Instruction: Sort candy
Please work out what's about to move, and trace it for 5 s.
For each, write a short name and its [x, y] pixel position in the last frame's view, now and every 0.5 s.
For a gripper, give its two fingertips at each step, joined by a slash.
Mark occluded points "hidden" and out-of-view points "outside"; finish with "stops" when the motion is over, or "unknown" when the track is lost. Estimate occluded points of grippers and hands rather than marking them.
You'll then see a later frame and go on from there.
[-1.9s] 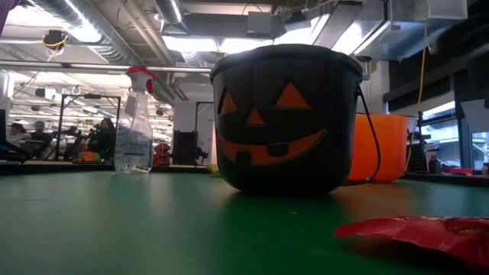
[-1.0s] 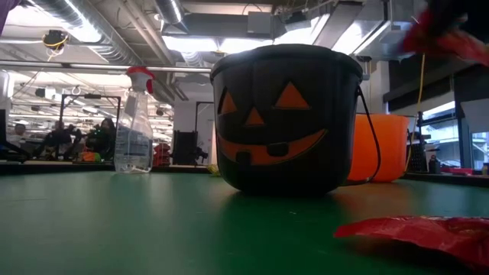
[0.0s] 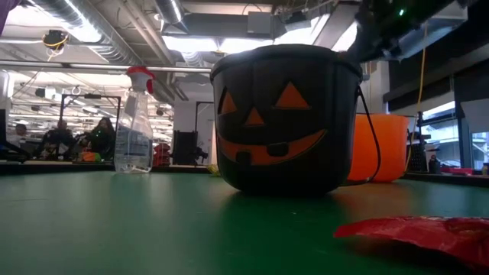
red candy packet: [342, 58] [358, 112] hidden hidden hidden hidden hidden hidden hidden hidden hidden
robot's right gripper: [340, 56]/[345, 59] [355, 100]/[363, 102] [349, 75]/[356, 82] [381, 1]/[377, 19] outside outside outside outside outside [447, 8]/[441, 12] outside

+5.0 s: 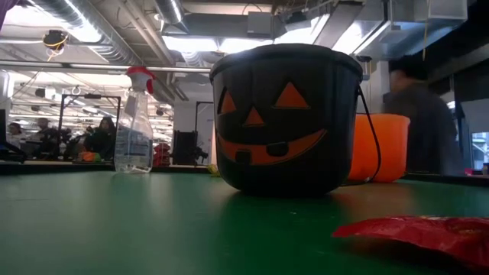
purple bucket: [5, 12] [5, 12] [5, 12] [5, 12] [5, 12] [5, 12] [5, 12] [5, 12] [11, 40] [22, 84] [24, 86]

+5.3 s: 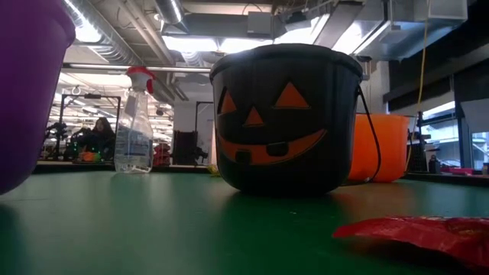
robot's right gripper: outside outside/[463, 3] outside outside outside outside outside outside [365, 58]/[366, 60] [361, 94]/[365, 96] [350, 79]/[355, 87]

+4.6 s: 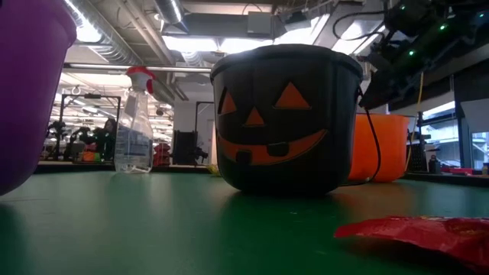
yellow candy packet: hidden hidden hidden hidden hidden hidden hidden [394, 6] hidden hidden [253, 2]
robot's right gripper: [359, 100]/[364, 103] [346, 48]/[348, 62] [420, 3]/[405, 27] outside outside outside outside outside outside outside outside

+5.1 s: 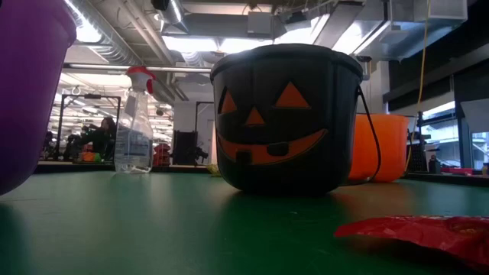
yellow candy packet: [253, 2] [248, 3] [244, 4] [241, 5] hidden hidden hidden hidden hidden hidden hidden
red candy packet: [432, 235] [432, 235] [432, 235] [432, 235] [432, 235] [432, 235] [432, 235] [432, 235] [432, 235] [434, 237] [441, 227]
robot's right gripper: outside outside outside outside outside outside outside outside outside/[392, 61] outside/[438, 215] outside/[463, 239]

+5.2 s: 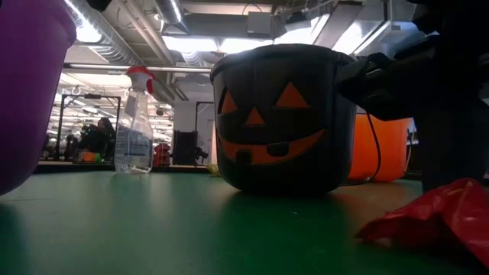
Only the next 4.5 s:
red candy packet: [445, 220] [428, 87] [411, 9] [391, 12] [372, 15] [340, 55] [363, 108] [359, 115] hidden hidden
robot's left gripper: outside outside outside outside outside outside outside outside outside [211, 50]/[213, 47]
robot's right gripper: outside/[475, 228] outside/[442, 74] outside outside outside [339, 42]/[340, 46] [358, 95]/[363, 97] [356, 101]/[362, 103] [347, 94]/[358, 99] [323, 44]/[327, 56]

